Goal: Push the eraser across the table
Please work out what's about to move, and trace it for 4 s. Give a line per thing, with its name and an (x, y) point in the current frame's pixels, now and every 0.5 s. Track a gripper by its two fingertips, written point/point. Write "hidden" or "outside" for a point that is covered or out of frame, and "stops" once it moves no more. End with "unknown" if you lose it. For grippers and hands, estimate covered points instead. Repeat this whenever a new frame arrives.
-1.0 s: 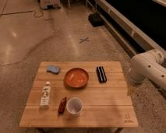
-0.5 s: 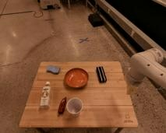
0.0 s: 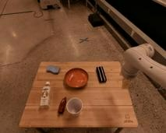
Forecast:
black striped eraser: (101, 75) (101, 75) (101, 75) (101, 75) (101, 75) (100, 75) (99, 75) (98, 75) (96, 75)
robot's right gripper: (120, 86)/(117, 74) (114, 81)/(111, 70) (110, 75)/(108, 65) (108, 73)/(107, 64) (107, 75)/(106, 67) (104, 74)/(103, 71) (101, 75)/(100, 71) (100, 75)/(99, 72) (95, 76)/(94, 72)

